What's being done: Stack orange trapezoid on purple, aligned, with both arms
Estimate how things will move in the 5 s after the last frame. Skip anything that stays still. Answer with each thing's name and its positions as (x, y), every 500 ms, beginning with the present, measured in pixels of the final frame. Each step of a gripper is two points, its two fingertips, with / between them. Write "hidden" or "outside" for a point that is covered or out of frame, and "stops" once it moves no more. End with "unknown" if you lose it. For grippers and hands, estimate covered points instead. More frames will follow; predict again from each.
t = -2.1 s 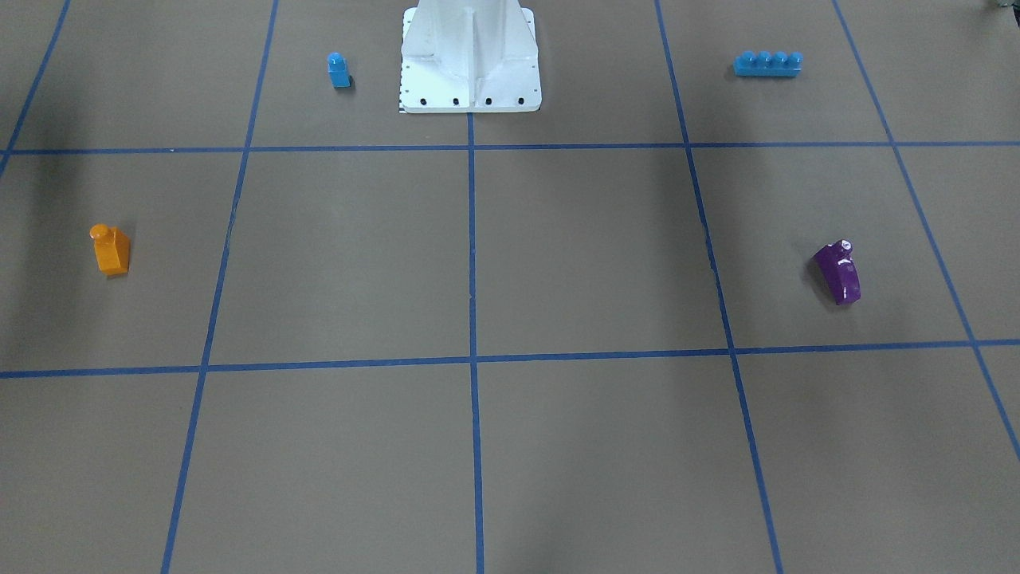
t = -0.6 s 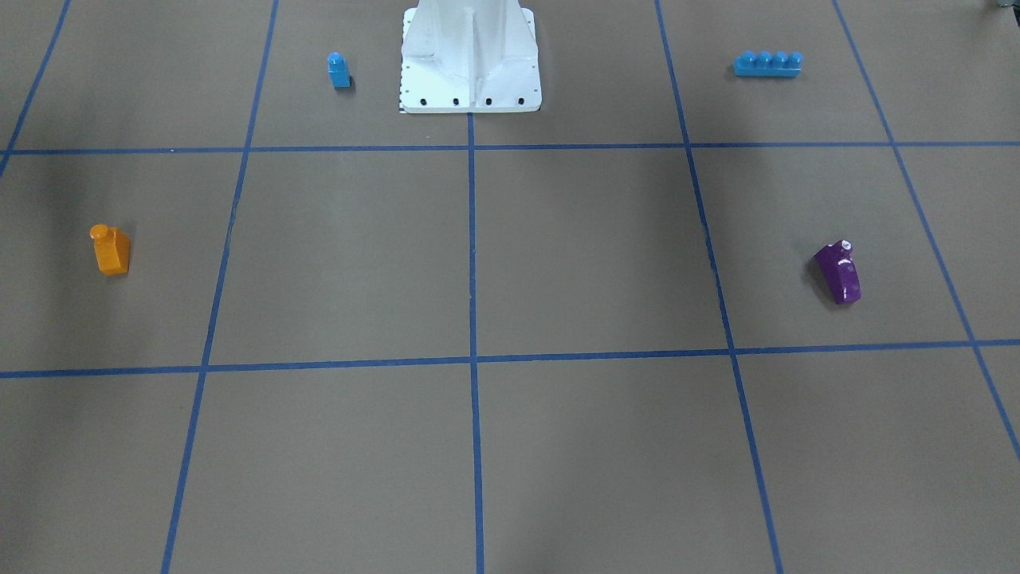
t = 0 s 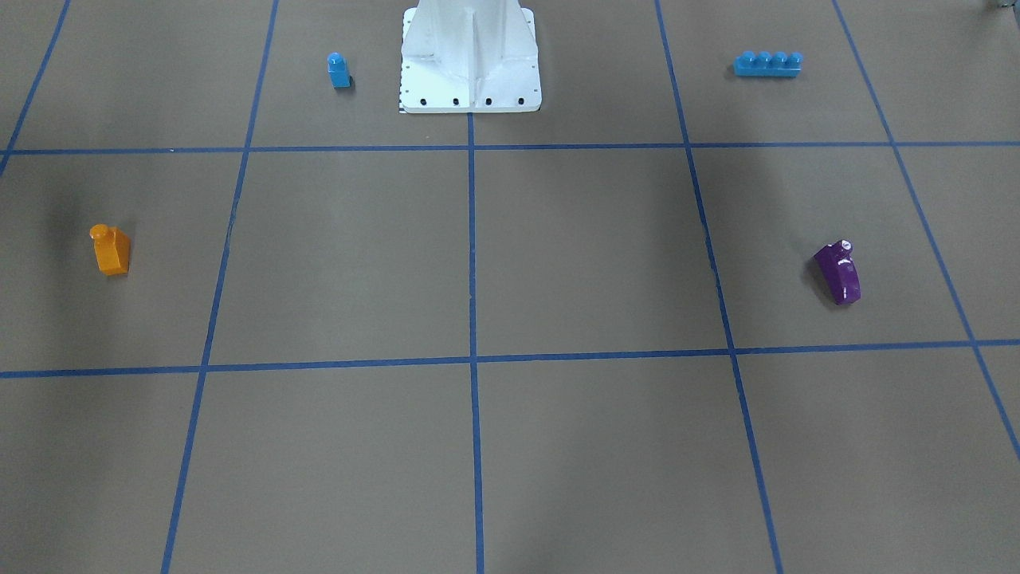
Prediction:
purple trapezoid block: (838, 273) (838, 273) (838, 273) (838, 273) (838, 273) (838, 273) (838, 274) (800, 269) (726, 259) (653, 249) (587, 242)
robot's left gripper: outside (983, 252)/(921, 244) (898, 272)/(843, 273) (875, 266)/(823, 269) (862, 260)/(811, 262) (853, 260)/(816, 262) (846, 262)/(822, 263) (831, 261)/(811, 260) (775, 253)/(754, 252) (641, 233)/(619, 231) (524, 232)/(503, 231)

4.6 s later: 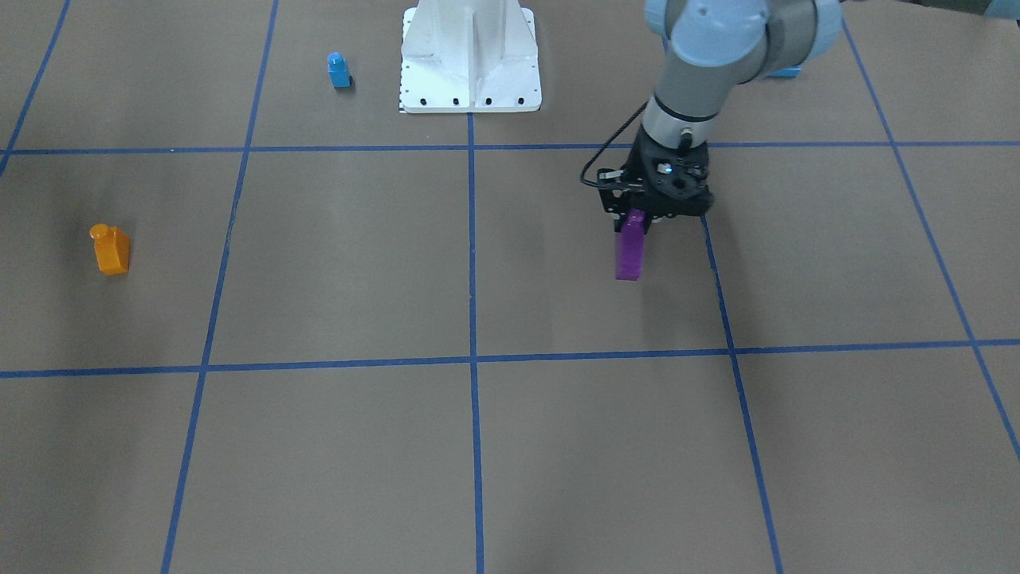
purple trapezoid block: (631, 246) (568, 241) (505, 236) (472, 232) stops
robot's left gripper: (598, 229)/(576, 227) (504, 230)/(483, 229) (481, 220)/(461, 219) (481, 220)/(462, 219) (481, 219)/(461, 218) (481, 218)/(461, 217) (480, 217)/(461, 217) (483, 214)/(453, 213) (497, 200)/(443, 196) (636, 150)/(574, 140) (858, 160)/(785, 143)
robot's right gripper: outside outside outside outside outside outside outside outside outside outside (50, 216)/outside

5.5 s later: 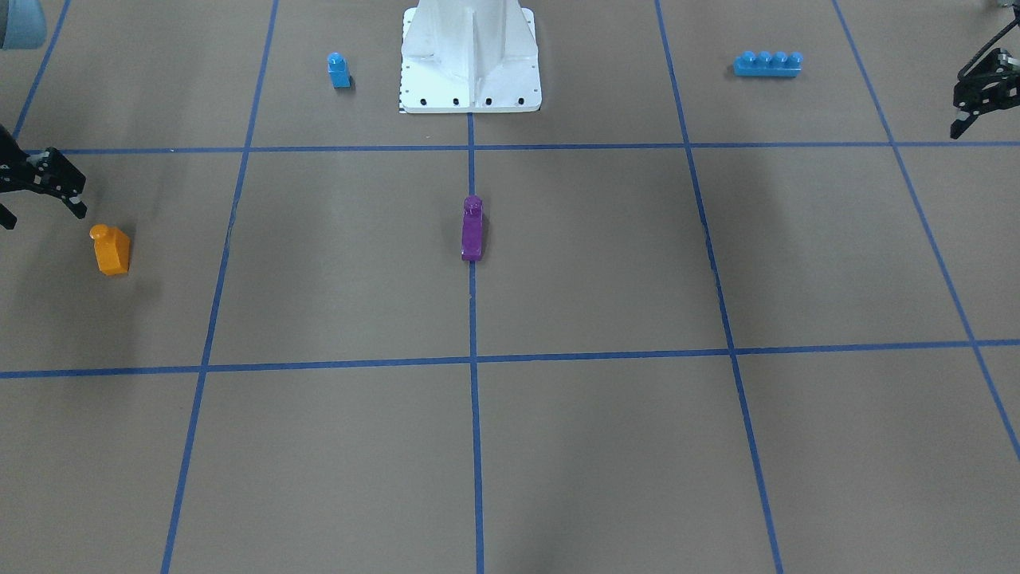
orange trapezoid block: (110, 250) (110, 250) (121, 254) (134, 259) (147, 264) (217, 255) (304, 243) (390, 223) (443, 206) (467, 198) (469, 194)
robot's left gripper: outside/(952, 137) outside/(975, 133) outside/(975, 134) outside/(975, 134) outside/(978, 138) outside/(1015, 150) outside outside stops
robot's right gripper: (72, 217)/(5, 228) (107, 236)/(47, 245) (119, 241)/(67, 249) (119, 250)/(98, 254) (138, 256)/(117, 260) (209, 289)/(186, 294) (298, 265)/(274, 269) (404, 219)/(380, 221) (464, 199)/(442, 198) (478, 194)/(457, 192) (481, 189)/(460, 188)

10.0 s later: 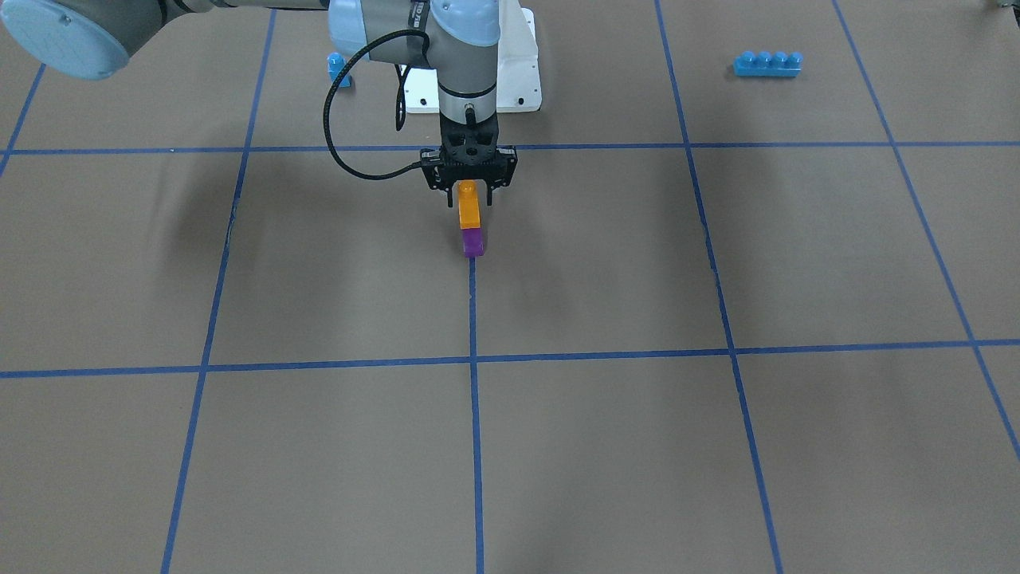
robot's right gripper: (488, 203)/(447, 206) (496, 201)/(440, 205) (452, 234)/(386, 242) (242, 291)/(160, 309) outside outside outside outside stops

